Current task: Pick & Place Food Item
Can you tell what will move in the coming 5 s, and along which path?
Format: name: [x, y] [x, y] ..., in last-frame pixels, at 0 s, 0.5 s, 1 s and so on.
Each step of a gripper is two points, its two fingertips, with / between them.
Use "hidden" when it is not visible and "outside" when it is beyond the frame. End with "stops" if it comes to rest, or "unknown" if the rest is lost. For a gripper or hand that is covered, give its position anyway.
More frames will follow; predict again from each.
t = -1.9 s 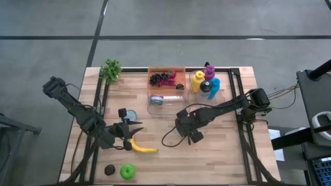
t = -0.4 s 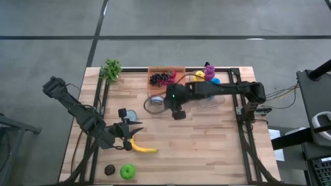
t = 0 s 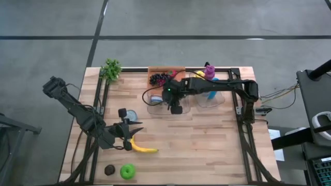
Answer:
robot's left gripper: [143, 123]/[143, 127] [143, 123]/[143, 127] [143, 123]/[143, 127] [143, 123]/[143, 127] [143, 123]/[143, 127] [143, 123]/[143, 127] [143, 123]/[143, 127] [143, 123]/[143, 127] [142, 127]/[142, 132] [140, 141]/[139, 146] [141, 147]/[138, 156]
robot's right gripper: [168, 103]/[167, 99] [168, 105]/[168, 101] [168, 104]/[168, 100] [168, 104]/[168, 100] [169, 104]/[168, 98] [169, 105]/[169, 97] [170, 104]/[170, 94] [171, 108]/[170, 98] [175, 132]/[171, 121] [176, 138]/[171, 126] [176, 138]/[172, 126]

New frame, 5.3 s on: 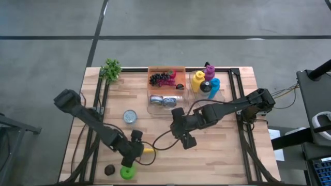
yellow banana: [142, 148] [142, 148] [143, 147] [147, 127] [154, 96] [163, 80] [165, 82] [164, 84] [164, 87] stops
robot's left gripper: [142, 146]/[139, 156] [142, 147]/[140, 153] [141, 149]/[141, 151] [145, 133]/[144, 135] [150, 95]/[150, 97] [161, 80]/[161, 82] [163, 81]/[163, 83] [162, 79]/[162, 83] [161, 77]/[162, 83] [150, 76]/[150, 84] [136, 94]/[137, 102]
robot's right gripper: [175, 138]/[172, 127] [176, 138]/[171, 126] [176, 138]/[172, 126] [178, 136]/[174, 125] [181, 134]/[177, 122] [181, 131]/[177, 118] stops

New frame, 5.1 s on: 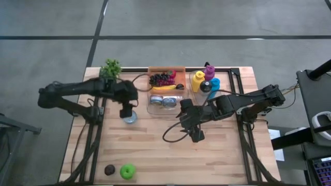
tin can with light blue label: [130, 117] [130, 117] [130, 117] [130, 117] [130, 117] [130, 117] [133, 119] [141, 126] [149, 133] [155, 139] [156, 139]
robot's left gripper: [135, 98]/[135, 106] [129, 108]/[130, 114] [131, 113]/[132, 117] [131, 114]/[132, 118] [133, 115]/[134, 119] [132, 115]/[133, 119] [135, 118]/[136, 122] [142, 125]/[142, 129] [151, 133]/[150, 138] [159, 137]/[157, 142] [158, 137]/[157, 142]

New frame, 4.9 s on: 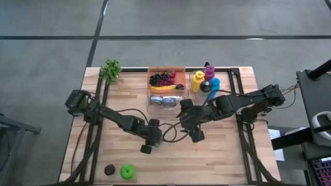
robot's left gripper: [159, 138]/[157, 143] [153, 133]/[152, 138] [146, 128]/[144, 132] [144, 125]/[142, 130] stops
robot's right gripper: [181, 131]/[177, 119] [181, 131]/[177, 118] [178, 132]/[175, 120] [175, 139]/[171, 126] [173, 141]/[169, 130] [169, 140]/[168, 136] [165, 143]/[165, 143] [161, 145]/[161, 145] stops

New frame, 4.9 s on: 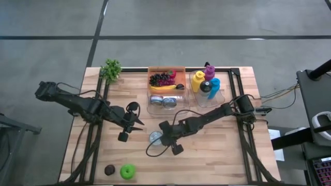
tin can with light blue label: [156, 139] [156, 139] [156, 139] [156, 139] [155, 138] [155, 138] [158, 140] [161, 142] [165, 145] [166, 146] [167, 148]
robot's right gripper: [162, 143]/[162, 143] [164, 143]/[164, 143] [162, 143]/[162, 143] [162, 142]/[162, 142] [161, 142]/[161, 142] [161, 141]/[161, 141] [164, 141]/[164, 141] [164, 141]/[164, 141] [165, 141]/[165, 141] [171, 133]/[171, 133] [174, 139]/[174, 139]

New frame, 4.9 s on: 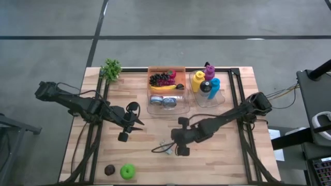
robot's right gripper: [174, 137]/[174, 137] [177, 143]/[177, 143] [180, 145]/[180, 145] [177, 146]/[177, 146] [177, 146]/[177, 146] [176, 146]/[176, 146] [171, 149]/[171, 149] [167, 148]/[167, 148] [167, 149]/[168, 149] [167, 151]/[171, 145] [166, 153]/[173, 144]

